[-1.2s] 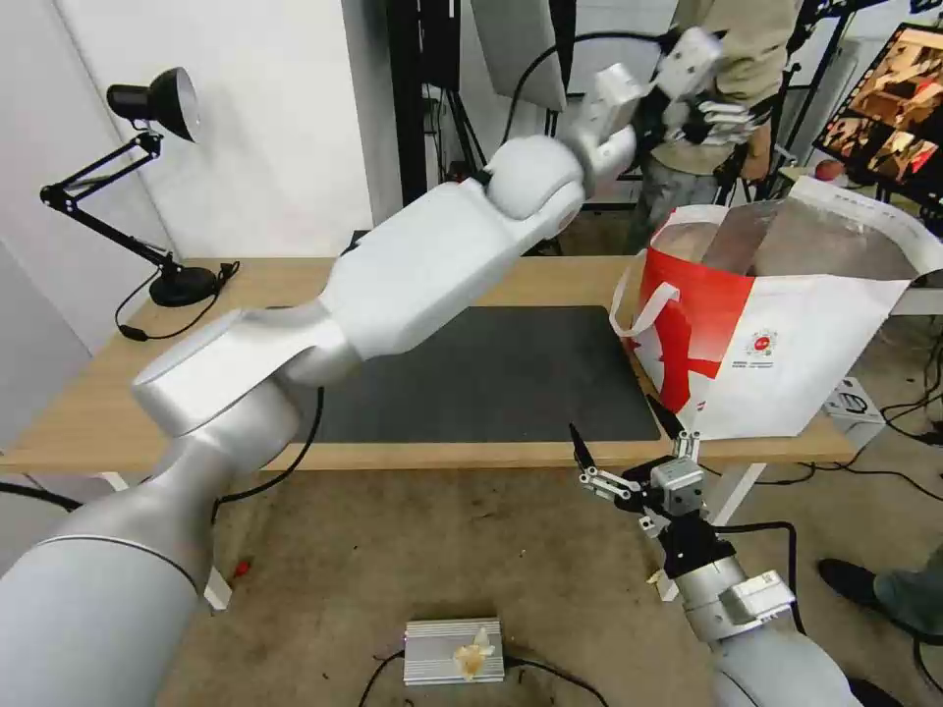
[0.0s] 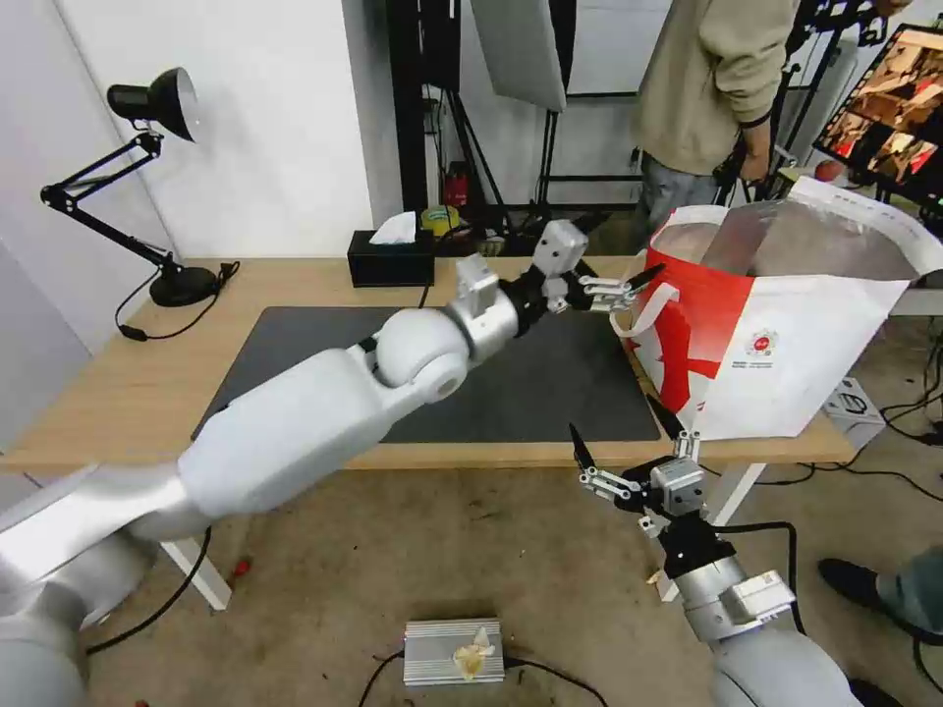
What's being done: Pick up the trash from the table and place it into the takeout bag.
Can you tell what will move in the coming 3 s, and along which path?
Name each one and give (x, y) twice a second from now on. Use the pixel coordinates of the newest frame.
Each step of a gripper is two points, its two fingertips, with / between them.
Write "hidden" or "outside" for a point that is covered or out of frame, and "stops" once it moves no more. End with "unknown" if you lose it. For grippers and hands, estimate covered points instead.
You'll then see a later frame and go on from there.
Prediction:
robot's left gripper: (614, 213)/(671, 265) (517, 227)/(577, 280) (387, 270)/(455, 318) (303, 341)/(385, 371) (267, 403)/(357, 424) (279, 444)/(367, 462) (270, 441)/(357, 461)

